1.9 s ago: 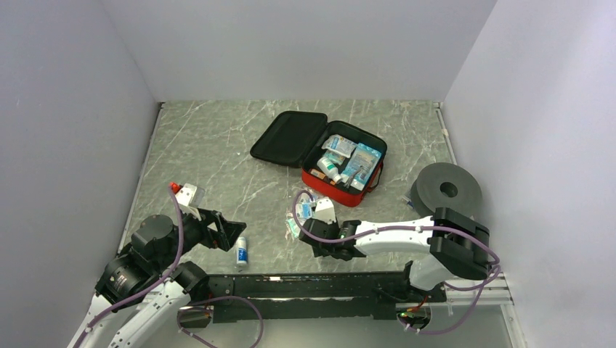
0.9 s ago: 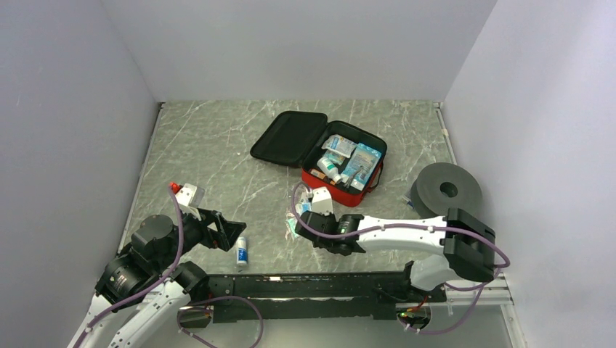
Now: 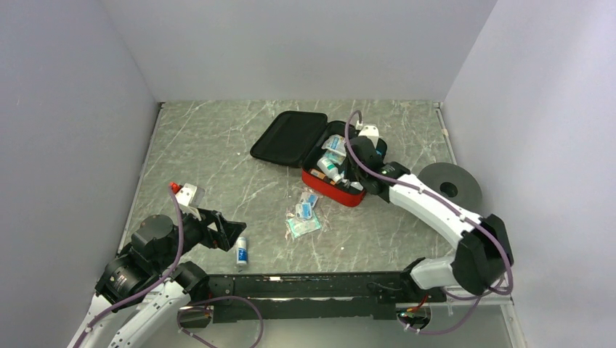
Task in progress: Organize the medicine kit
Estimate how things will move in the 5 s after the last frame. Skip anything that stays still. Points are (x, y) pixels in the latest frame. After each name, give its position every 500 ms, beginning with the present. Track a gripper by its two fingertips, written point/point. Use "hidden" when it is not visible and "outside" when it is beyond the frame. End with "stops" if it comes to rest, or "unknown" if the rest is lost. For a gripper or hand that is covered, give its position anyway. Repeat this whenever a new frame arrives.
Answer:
white and blue bandage roll: (242, 252) (242, 252) (242, 252) (242, 252) (242, 252) (242, 252) (242, 252) (243, 251) (251, 237) (263, 217) (271, 200)
robot's left gripper: (221, 213)/(245, 222) (221, 213)/(245, 222) (222, 213)/(245, 222) (223, 215)/(248, 221) (227, 224)/(252, 223) (227, 248)/(252, 240) (229, 251)/(250, 245) (238, 249)/(246, 247) (247, 239)/(250, 238) (262, 212)/(265, 211) (270, 195)/(273, 195)
robot's right gripper: (348, 169)/(355, 169) (344, 172)/(351, 173) (343, 172)/(349, 173) (341, 160)/(357, 162) (339, 155)/(357, 156) (319, 178)/(337, 175) (324, 185)/(342, 180) (329, 186)/(347, 182) (332, 188)/(350, 184) (337, 190)/(356, 188) (329, 183)/(348, 179)

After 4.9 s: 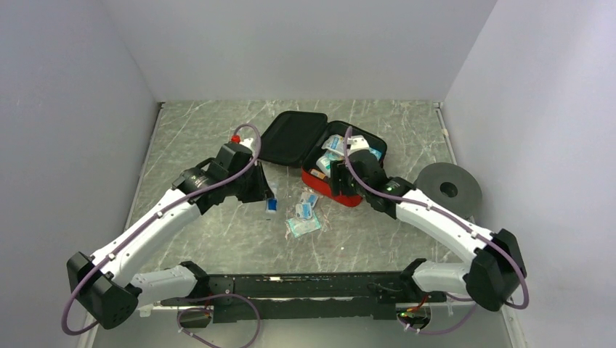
red first-aid case with black lid: (322, 155) (322, 155) (322, 155) (321, 160) (316, 172) (307, 192) (303, 198) stops
white and blue bandage roll: (271, 200) (269, 202) (264, 205) (260, 208) (258, 209) (256, 210) (268, 204) (295, 202) (325, 203) (339, 202) (338, 201)
clear bag of blue wipes: (306, 206) (306, 206) (306, 206) (302, 210) (290, 222) (272, 240) (268, 245) stops
clear bag of green plasters: (304, 226) (304, 226) (304, 226) (302, 228) (297, 235) (286, 250) (283, 255) stops
robot's left gripper: (269, 196)/(272, 195) (267, 197)/(270, 197) (259, 202)/(262, 202) (258, 205)/(261, 204) (255, 205)/(258, 205) (253, 206)/(256, 206) (264, 201)/(267, 201) (299, 193)/(302, 193) (334, 197)/(337, 197) (338, 200)/(341, 200) (334, 195)/(347, 196)
robot's right gripper: (331, 184)/(349, 181) (319, 179)/(334, 172) (318, 180)/(322, 178) (316, 180)/(318, 178) (306, 197)/(308, 196) (295, 224)/(296, 222) (311, 216)/(322, 206) (335, 208)/(351, 200) (354, 207)/(369, 203) stops

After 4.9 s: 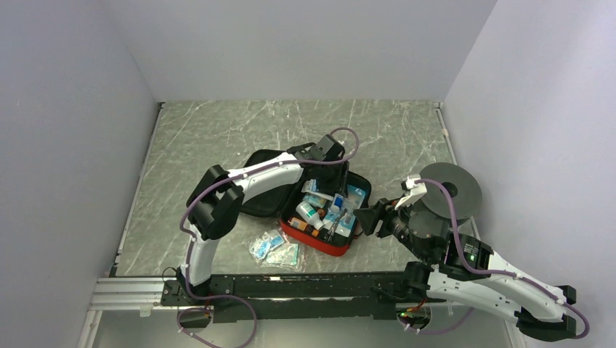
red first-aid case with black lid: (302, 198) (302, 198) (302, 198) (302, 198) (302, 198) (301, 197) (299, 195) (299, 180) stops
white and blue bandage roll: (338, 201) (338, 200) (338, 200) (338, 200) (338, 200) (336, 195) (334, 187) (331, 165) (330, 159) stops
robot's left gripper: (335, 195)/(347, 196) (324, 187)/(346, 191) (298, 163)/(326, 168) (258, 183)/(286, 185) (239, 203)/(266, 205) (233, 209)/(259, 209) (225, 213)/(252, 214) (220, 216)/(247, 218) (220, 223)/(246, 225) stops
robot's right gripper: (355, 209)/(370, 206) (351, 213)/(367, 207) (346, 214)/(367, 207) (347, 213)/(370, 215) (354, 209)/(369, 213) (356, 212)/(360, 213) (360, 193)/(361, 193) (357, 165)/(357, 165) (354, 148)/(367, 147) (321, 166)/(334, 157) (311, 206)/(317, 192)

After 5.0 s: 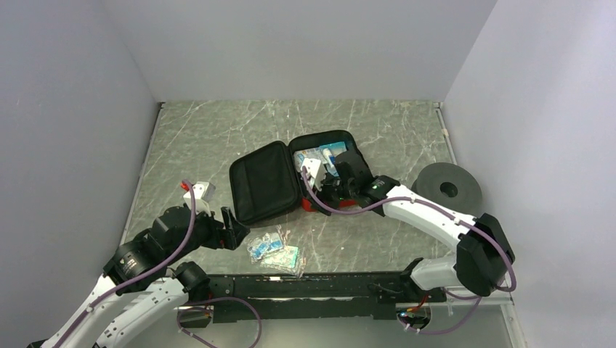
red first-aid case with black lid: (299, 176) (299, 176) (296, 176) (304, 171) (313, 165) stops
white and blue bandage roll: (330, 159) (330, 159) (325, 156) (332, 150) (340, 143) stops
robot's left gripper: (224, 224)/(248, 228) (224, 224)/(248, 228) (224, 224)/(248, 228) (224, 224)/(248, 228) (225, 224)/(250, 229) (236, 234)/(260, 235) (244, 252)/(266, 246) (249, 257)/(269, 248) stops
robot's right gripper: (311, 207)/(316, 192) (305, 208)/(309, 194) (304, 202)/(304, 201) (317, 197)/(317, 196) (329, 189)/(330, 183) (334, 185)/(352, 164) (336, 181)/(360, 172) (327, 198)/(346, 191) (295, 230)/(310, 225) (278, 237)/(292, 237) (270, 238)/(279, 240)

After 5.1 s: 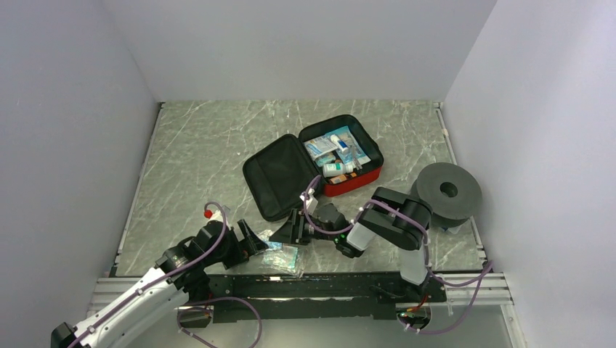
clear bag of blue wipes: (269, 240) (270, 237) (270, 233) (270, 226) (268, 227) (267, 229) (264, 227) (261, 225) (258, 219) (256, 211) (253, 203)
robot's left gripper: (247, 256)/(266, 246) (246, 257)/(265, 247) (246, 248)/(265, 240) (246, 241)/(263, 236) (252, 238)/(264, 236) (256, 237)/(262, 236) (258, 235)/(258, 235) (253, 230)/(253, 230) (250, 225)/(250, 225) (248, 218)/(248, 218) (245, 207)/(245, 207)
robot's right gripper: (269, 239)/(277, 240) (269, 240)/(269, 240) (274, 236)/(274, 236) (274, 232)/(274, 232) (271, 235)/(271, 235) (270, 233)/(270, 233) (271, 234)/(271, 234) (292, 215)/(291, 215) (305, 187)/(317, 184) (315, 206)/(327, 210) (308, 195)/(316, 202)

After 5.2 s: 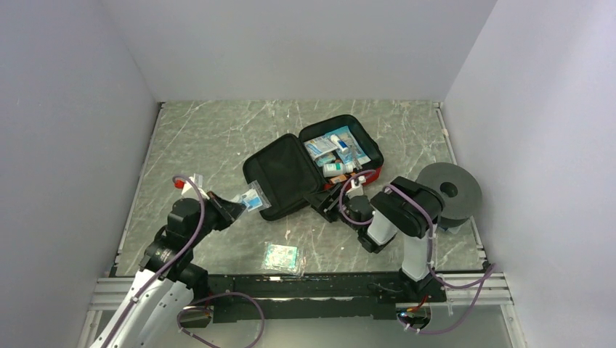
red first-aid case with black lid: (313, 165) (312, 163) (310, 160) (308, 160) (311, 169) (316, 171) (321, 171) (317, 166) (301, 173) stops
white and blue bandage roll: (340, 143) (339, 142) (338, 141) (337, 141) (336, 147) (338, 146) (340, 142) (334, 136) (309, 140) stops
clear bag of blue wipes: (250, 200) (248, 200) (247, 201) (246, 200) (248, 206) (251, 209) stops
robot's right gripper: (305, 196)/(311, 204) (293, 188)/(299, 196) (284, 183)/(290, 189) (287, 188)/(288, 188) (299, 199)/(299, 199) (312, 210)/(312, 210) (327, 198)/(327, 198) (322, 191)/(322, 192) (311, 200)/(312, 201) (307, 206)/(310, 211) (297, 210)/(301, 215)

